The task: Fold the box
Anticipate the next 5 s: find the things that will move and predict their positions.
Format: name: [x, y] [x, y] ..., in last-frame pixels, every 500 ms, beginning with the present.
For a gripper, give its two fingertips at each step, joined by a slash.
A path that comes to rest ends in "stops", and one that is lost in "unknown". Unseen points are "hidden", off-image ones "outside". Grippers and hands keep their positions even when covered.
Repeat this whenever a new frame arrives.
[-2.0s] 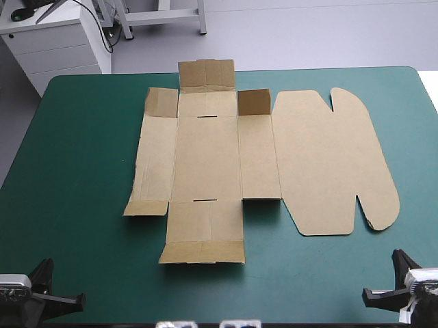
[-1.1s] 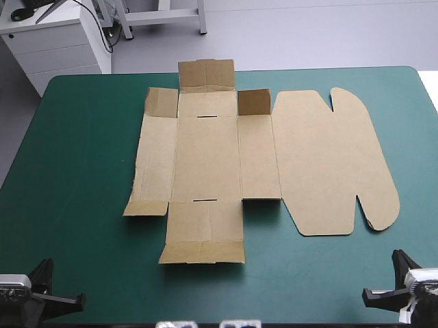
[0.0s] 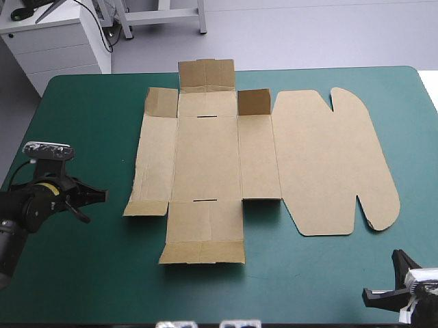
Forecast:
brown cardboard box: [259, 162] [259, 162] [259, 162] [259, 162] [259, 162] [260, 162] [261, 163] [239, 165] [221, 185] [221, 199] [231, 187]
left gripper: [107, 196]/[89, 221] [102, 166]/[94, 174] [115, 167]/[97, 174] [135, 169]/[114, 179] [156, 171]/[135, 182] [164, 173]/[147, 182] [161, 178]/[155, 182] [137, 164]/[133, 164] [135, 155]/[132, 153] [159, 143]/[158, 139] [179, 130]/[178, 126]

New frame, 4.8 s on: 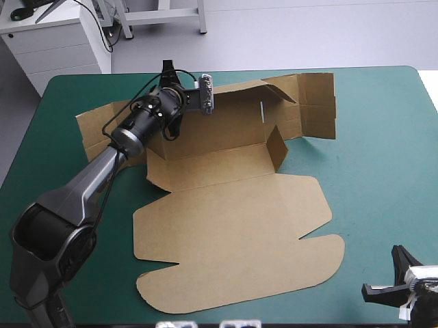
brown cardboard box: [228, 189] [237, 182] [243, 179] [239, 186] [242, 188] [252, 194] [250, 197] [243, 194] [245, 192] stops
left gripper: [174, 135]/[173, 131] [189, 120]/[189, 116] [199, 111]/[199, 108] [193, 121]/[193, 118] [196, 125]/[196, 122] [207, 135]/[207, 131] [202, 139]/[202, 136] [193, 134]/[193, 131] [199, 128]/[199, 124] stops
right gripper: [363, 292]/[396, 247] [363, 292]/[396, 247] [363, 292]/[396, 247] [363, 292]/[396, 247] [363, 292]/[396, 247] [363, 292]/[396, 247] [362, 291]/[395, 246] [361, 286]/[392, 245] [355, 271]/[382, 241] [351, 246]/[374, 225] [340, 192]/[360, 180]

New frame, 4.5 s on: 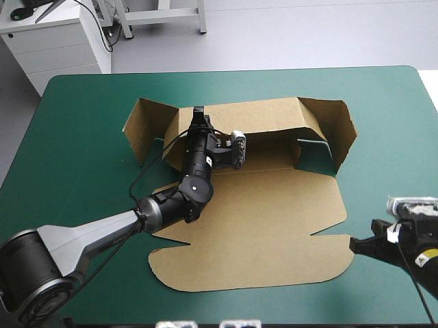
brown cardboard box: [247, 191] [247, 191] [247, 191] [247, 191] [248, 192] [246, 193] [242, 195] [235, 199] stops
right gripper: [350, 244]/[373, 223] [339, 186]/[358, 176] [327, 129]/[344, 128] [316, 88]/[330, 95] [310, 105]/[320, 112] [313, 120]/[325, 129] [320, 134]/[333, 143] [320, 153]/[332, 162] [314, 159]/[323, 168] [307, 161]/[318, 169] [313, 130]/[319, 124]

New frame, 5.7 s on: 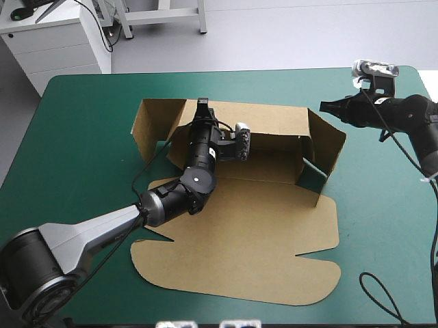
brown cardboard box: [236, 200] [235, 200] [234, 201] [233, 202] [233, 202] [234, 202] [232, 202] [228, 203] [229, 208] [245, 204] [253, 203]
left gripper: [203, 120]/[203, 116] [203, 120]/[203, 116] [203, 120]/[203, 116] [203, 120]/[203, 116] [203, 120]/[203, 116] [203, 120]/[203, 116] [202, 119]/[202, 116] [200, 119]/[200, 115] [210, 136]/[212, 106] [227, 153]/[234, 116] [228, 154]/[235, 117]
right gripper: [320, 107]/[336, 114] [314, 134]/[326, 136] [308, 162]/[317, 158] [301, 171]/[310, 171] [291, 166]/[302, 176] [281, 170]/[286, 168] [277, 174]/[283, 164] [277, 172]/[290, 163] [274, 166]/[289, 157] [283, 153]/[297, 147] [287, 150]/[301, 146]

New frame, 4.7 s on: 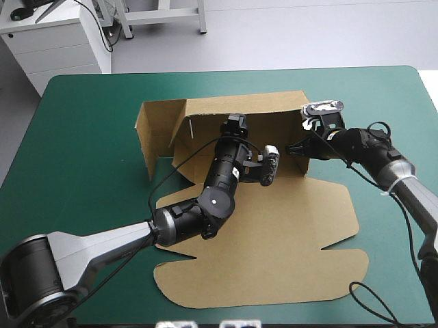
brown cardboard box: [252, 202] [254, 204] [254, 205] [254, 205] [255, 210] [259, 224] [261, 226] [264, 223] [265, 216] [265, 210] [266, 210]
left gripper: [231, 156]/[237, 118] [223, 154]/[230, 120] [178, 166]/[159, 168] [110, 149]/[92, 144] [81, 135]/[71, 119] [81, 133]/[71, 119] [84, 134]/[75, 120] [85, 135]/[76, 120] [86, 136]/[77, 122] stops
right gripper: [286, 150]/[300, 145] [287, 150]/[302, 146] [288, 151]/[302, 147] [289, 151]/[302, 147] [292, 148]/[307, 146] [296, 151]/[314, 152] [298, 153]/[316, 154] [294, 147]/[314, 152] [290, 141]/[306, 148] [288, 136]/[301, 146] [290, 138]/[303, 150]

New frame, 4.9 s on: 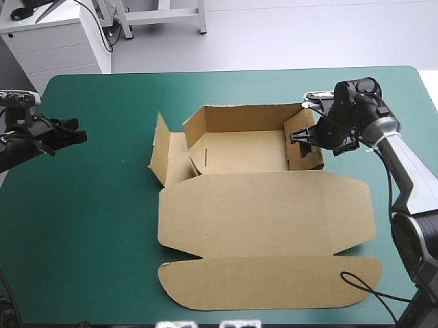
brown cardboard box: [265, 210] [267, 212] [270, 213] [271, 208] [268, 191] [262, 177] [249, 163] [261, 162] [265, 164] [267, 165] [269, 168]
left gripper: [86, 137]/[77, 124] [87, 136]/[79, 124] [88, 135]/[80, 124] [88, 133]/[80, 124] [86, 131]/[77, 124] [89, 134]/[83, 128] [152, 133]/[149, 128] [179, 132]/[177, 126] [184, 127]/[183, 122] [187, 124]/[186, 120] [186, 120]/[185, 114]
right gripper: [290, 137]/[303, 150] [289, 142]/[302, 149] [288, 146]/[302, 149] [290, 144]/[305, 144] [299, 131]/[313, 130] [310, 131]/[325, 127] [296, 118]/[311, 115] [292, 115]/[307, 112] [292, 116]/[307, 113] [292, 116]/[307, 113] [295, 118]/[309, 115]

